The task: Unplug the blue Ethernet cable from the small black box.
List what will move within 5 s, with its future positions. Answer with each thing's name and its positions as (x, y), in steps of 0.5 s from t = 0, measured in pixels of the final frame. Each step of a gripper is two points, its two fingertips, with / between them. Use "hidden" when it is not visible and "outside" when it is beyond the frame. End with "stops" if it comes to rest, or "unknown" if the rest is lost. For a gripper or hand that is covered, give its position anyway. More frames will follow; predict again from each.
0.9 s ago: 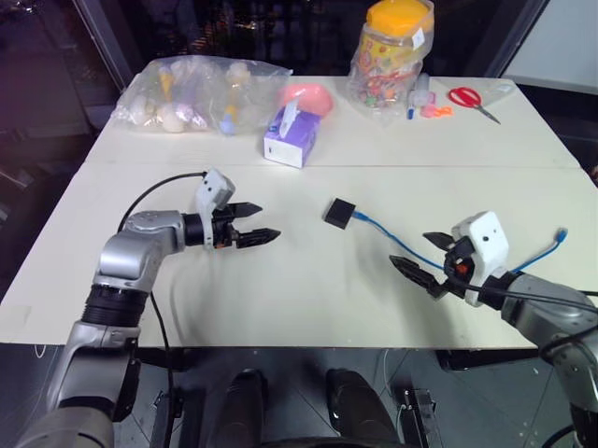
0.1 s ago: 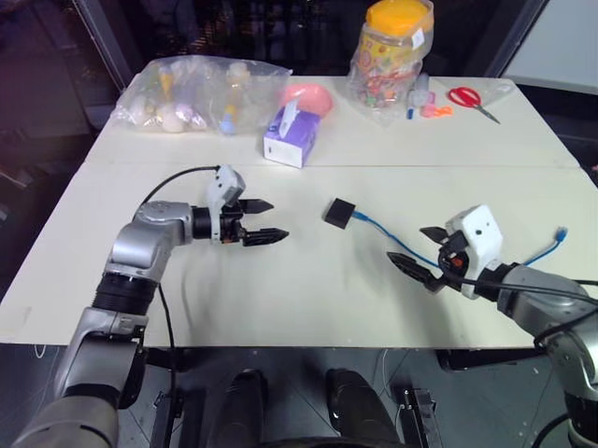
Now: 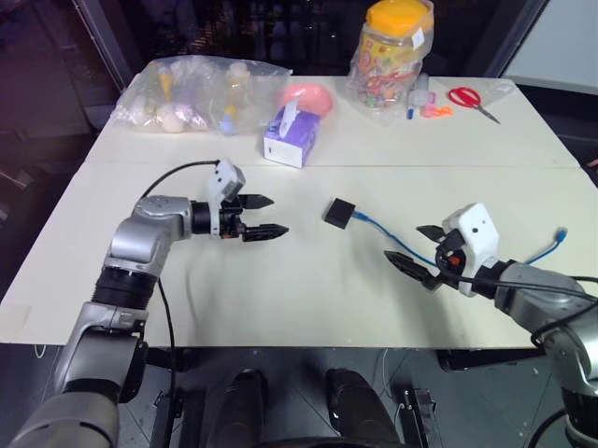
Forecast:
small black box: (340, 213) (340, 207) (340, 201) (327, 172) (321, 167) (314, 162) (317, 160) (321, 157) (322, 158) (325, 161) (324, 163)
blue Ethernet cable: (462, 261) (459, 257) (457, 253) (443, 229) (437, 224) (430, 218) (429, 214) (427, 209) (423, 210) (425, 211) (431, 213)
left gripper: (275, 202)/(290, 229) (277, 194)/(291, 220) (280, 187)/(293, 211) (291, 162)/(303, 180) (307, 158)/(315, 169) (319, 156)/(322, 161) (324, 154)/(327, 155) (329, 152)/(333, 149) (331, 152)/(334, 148) stops
right gripper: (416, 228)/(383, 252) (393, 214)/(372, 230) (371, 200)/(362, 207) (349, 164)/(346, 170) (345, 160)/(340, 173) (360, 162)/(344, 195) (354, 158)/(343, 173) (348, 153)/(341, 151) (338, 157)/(332, 153) (342, 156)/(336, 150) (347, 151)/(343, 146)

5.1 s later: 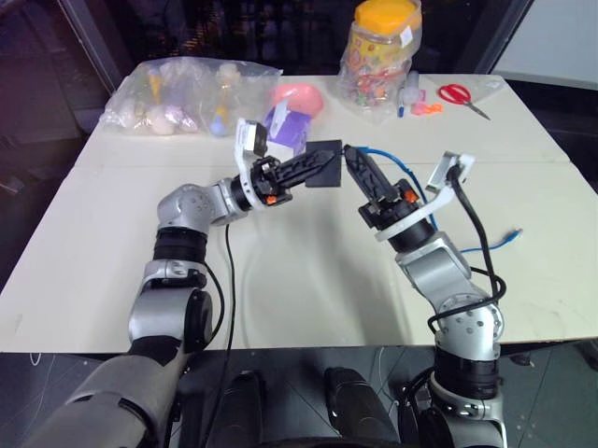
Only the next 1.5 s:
small black box: (323, 163) (326, 173) (329, 183) (329, 194)
blue Ethernet cable: (433, 213) (457, 227) (481, 241) (497, 252)
left gripper: (332, 156)/(335, 152) (333, 165)/(338, 165) (335, 174)/(340, 179) (335, 185)/(341, 193)
right gripper: (348, 150)/(345, 146) (366, 165)/(362, 163) (385, 180)/(379, 181) (394, 200)/(387, 202)

